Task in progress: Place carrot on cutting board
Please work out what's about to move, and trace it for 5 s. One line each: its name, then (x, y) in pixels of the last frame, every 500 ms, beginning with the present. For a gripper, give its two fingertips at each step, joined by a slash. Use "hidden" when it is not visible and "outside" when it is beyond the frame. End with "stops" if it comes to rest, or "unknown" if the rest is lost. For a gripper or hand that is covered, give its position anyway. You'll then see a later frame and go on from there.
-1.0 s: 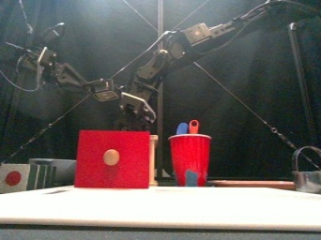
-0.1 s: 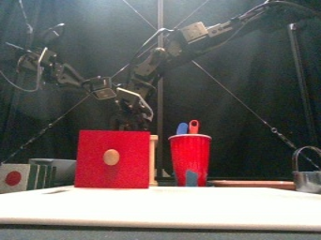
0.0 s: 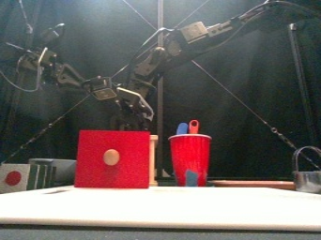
wooden box with red drawer: (115, 159) (112, 159) (112, 159) (117, 159) (122, 159) (127, 158) stops
right gripper: (113, 154)/(127, 152) (112, 152)/(126, 151) (113, 156)/(127, 155) (115, 160)/(129, 159) (115, 155)/(129, 154) (114, 148)/(130, 146) (112, 144)/(133, 142) (112, 145)/(135, 144) (113, 154)/(136, 152) (114, 162)/(135, 160) (118, 165)/(129, 163)

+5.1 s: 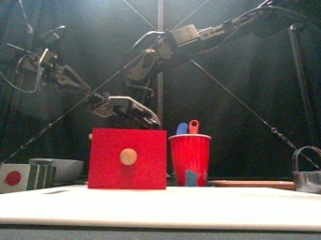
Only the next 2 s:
orange toy carrot: hidden (128, 143) (155, 128) (181, 113) (202, 101)
right gripper: (118, 165)/(127, 163) (119, 137)/(127, 134) (144, 120)/(152, 117) (169, 104)/(176, 100) (189, 91)/(196, 86)

